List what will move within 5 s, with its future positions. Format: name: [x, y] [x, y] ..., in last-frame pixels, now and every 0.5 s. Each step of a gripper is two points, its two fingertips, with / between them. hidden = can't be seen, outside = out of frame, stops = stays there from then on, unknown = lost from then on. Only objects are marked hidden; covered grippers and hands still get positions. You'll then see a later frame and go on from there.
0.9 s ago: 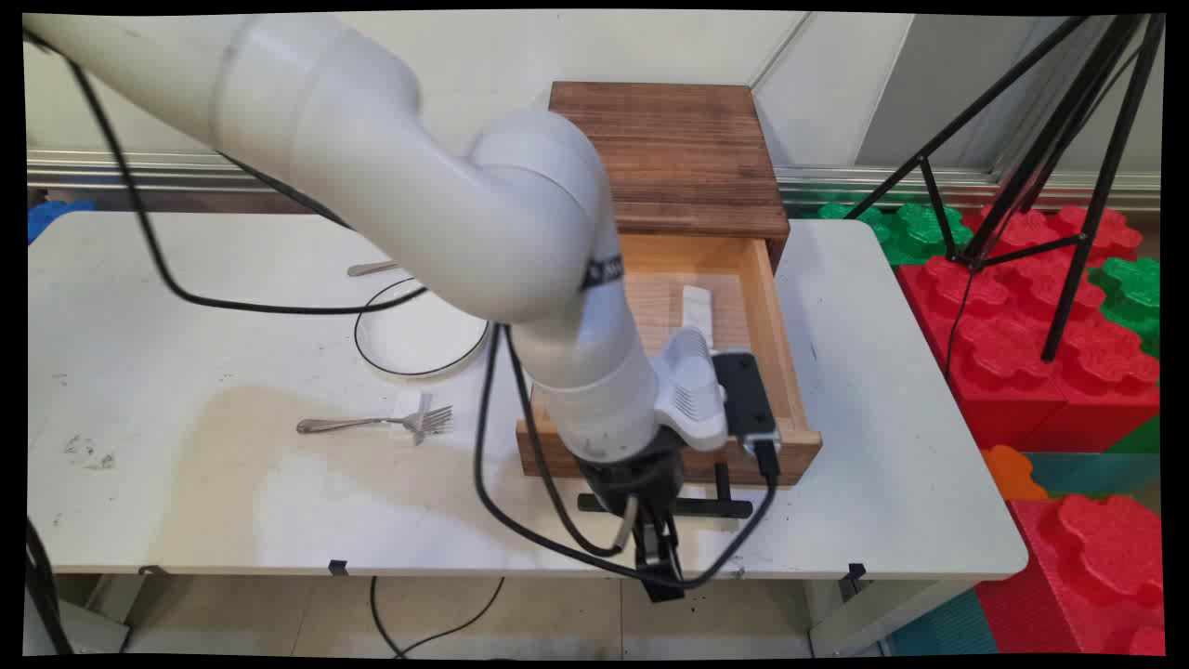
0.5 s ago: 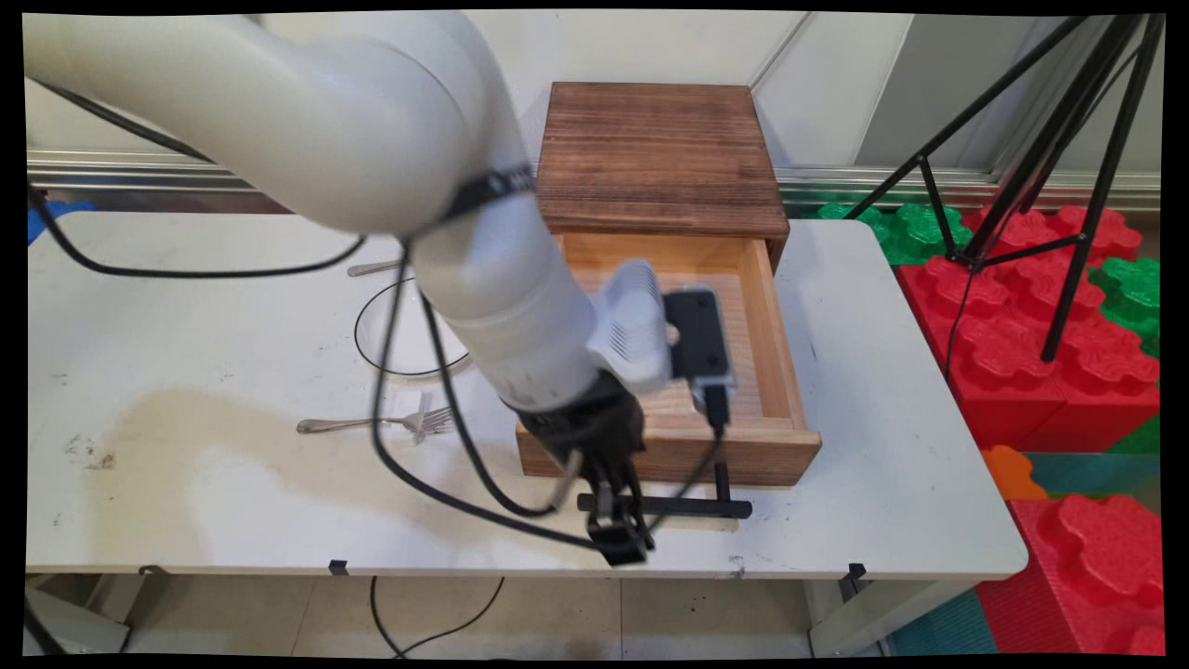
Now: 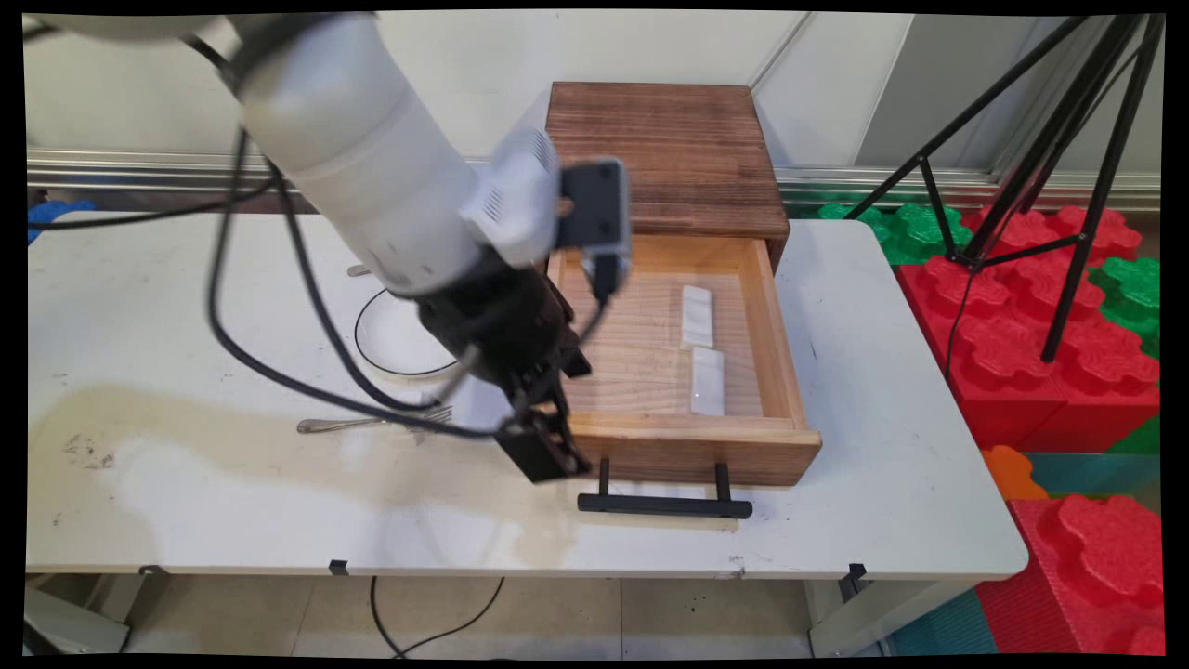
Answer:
black robot gripper: [580, 468]/[582, 370] [501, 367]/[503, 281] [457, 301]/[454, 227] [415, 237]/[406, 176] [398, 216]/[390, 162] [401, 219]/[394, 176] [407, 231]/[400, 191] [414, 246]/[408, 210] [419, 260]/[414, 226] [423, 264]/[417, 236] [426, 261]/[424, 250]

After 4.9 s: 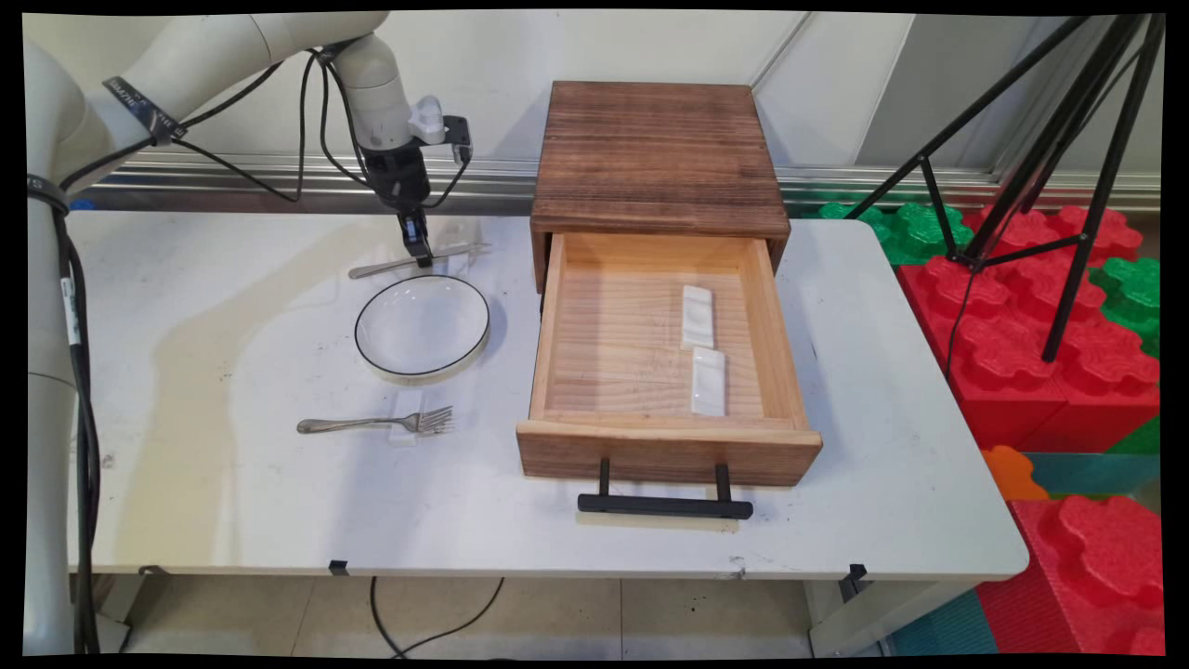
silver table knife: [420, 258] [424, 235] [430, 197] [454, 149] [505, 133] [565, 136] [621, 171] [654, 213] [665, 255] [669, 289] [665, 305]
black robot gripper: [425, 264]/[424, 253] [430, 241]/[428, 230] [437, 201]/[435, 190] [460, 152]/[458, 141] [510, 139]/[508, 127] [570, 143]/[568, 130] [622, 178]/[621, 165] [652, 220]/[650, 207] [667, 262]/[665, 249] [667, 297]/[665, 284] [665, 312]/[663, 299]

